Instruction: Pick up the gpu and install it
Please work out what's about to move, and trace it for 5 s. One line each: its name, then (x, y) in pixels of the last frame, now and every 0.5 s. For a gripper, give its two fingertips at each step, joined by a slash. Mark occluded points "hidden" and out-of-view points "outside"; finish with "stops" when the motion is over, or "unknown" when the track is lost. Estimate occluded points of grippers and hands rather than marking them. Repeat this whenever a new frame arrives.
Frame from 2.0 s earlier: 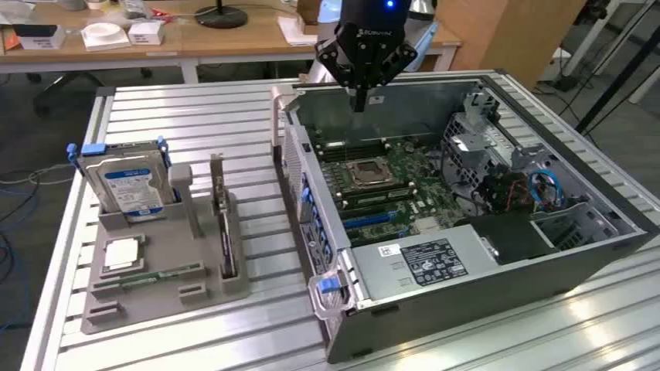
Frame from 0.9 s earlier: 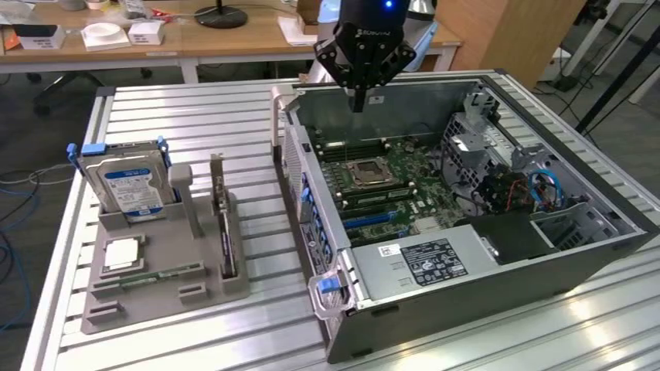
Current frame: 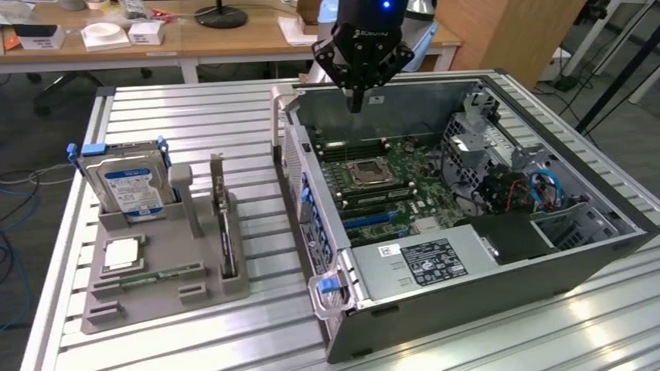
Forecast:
gripper: (353, 111)/(352, 111) (351, 111)/(351, 111) (348, 112)/(348, 112) (346, 113)/(346, 113) (344, 113)/(344, 113) (341, 114)/(340, 114) (337, 115)/(337, 115) (334, 116)/(333, 116) (330, 116)/(330, 116) (327, 117)/(326, 117) (323, 118)/(323, 118)

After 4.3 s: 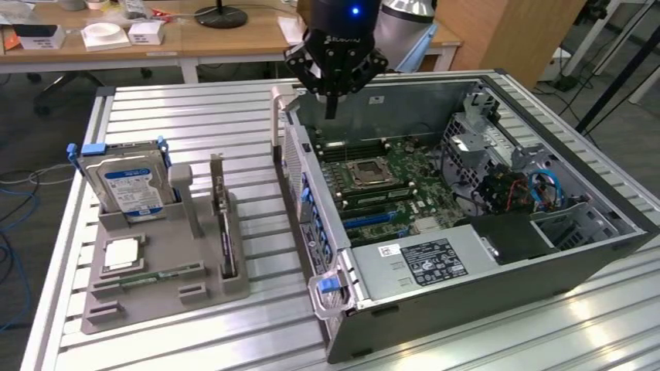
gripper: (328, 117)/(327, 117) (325, 118)/(324, 118) (321, 118)/(321, 118) (318, 119)/(317, 119) (314, 120)/(314, 120) (311, 121)/(310, 121) (305, 122)/(305, 122) (300, 123)/(299, 123) (293, 124)/(293, 124) (286, 125)/(286, 125) (276, 126)/(276, 126)

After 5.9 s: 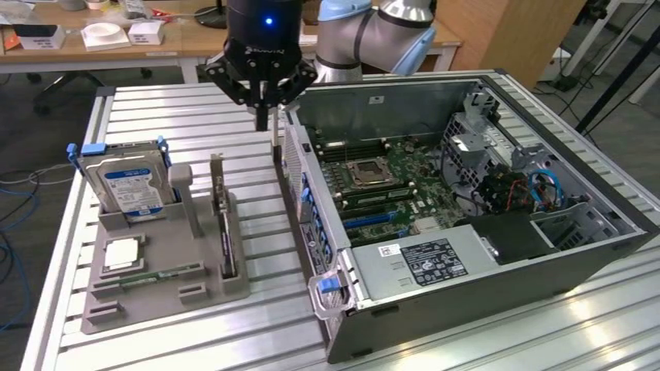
gripper: (261, 129)/(260, 129) (251, 130)/(251, 130) (241, 132)/(241, 132) (232, 134)/(232, 134) (224, 135)/(224, 135) (218, 136)/(218, 136) (217, 136)/(216, 136) (217, 136)/(216, 136) (217, 136)/(216, 136) (222, 137)/(211, 137) (222, 137)/(211, 137)

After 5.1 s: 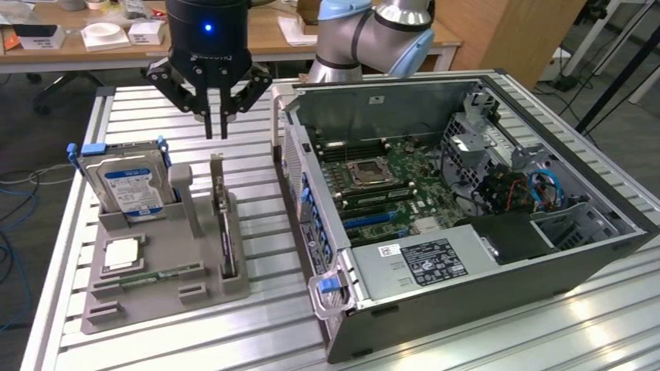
gripper: (222, 137)/(211, 137) (230, 136)/(203, 136) (232, 136)/(201, 136) (232, 136)/(201, 136) (236, 136)/(204, 137) (237, 139)/(206, 140) (236, 141)/(205, 142) (236, 142)/(205, 143) (235, 144)/(203, 145) (233, 147)/(202, 148) (233, 150)/(202, 152)

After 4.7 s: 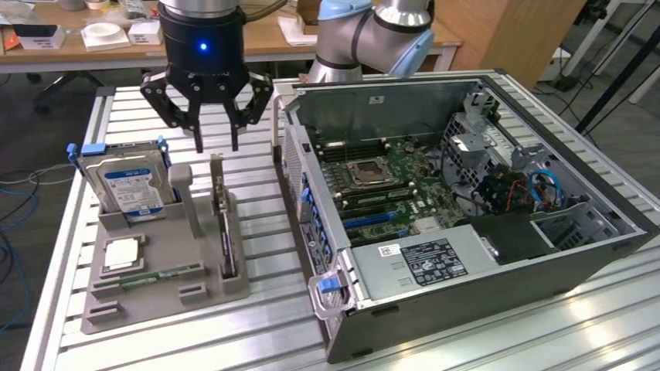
gripper: (233, 148)/(202, 150) (234, 152)/(202, 154) (234, 157)/(203, 158) (235, 162)/(203, 164) (236, 167)/(204, 169) (236, 171)/(205, 173) (236, 171)/(205, 173) (236, 172)/(205, 174) (236, 172)/(205, 174) (237, 174)/(205, 176) (237, 178)/(206, 180)

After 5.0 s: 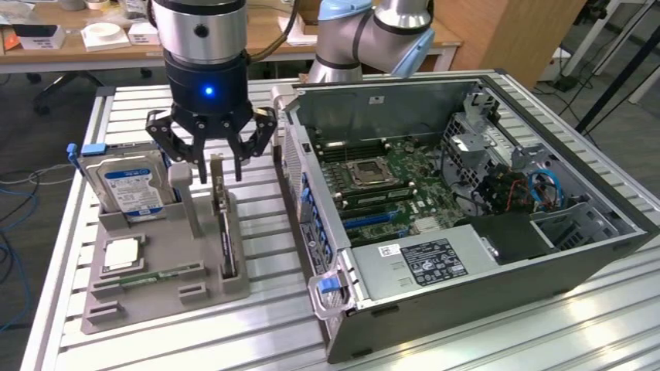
gripper: (237, 178)/(206, 180) (237, 183)/(206, 185) (237, 188)/(206, 190) (237, 192)/(207, 195) (238, 197)/(207, 200) (238, 202)/(208, 204) (238, 206)/(208, 209) (238, 210)/(208, 213) (238, 214)/(208, 217) (237, 218)/(208, 221) (238, 221)/(209, 224)

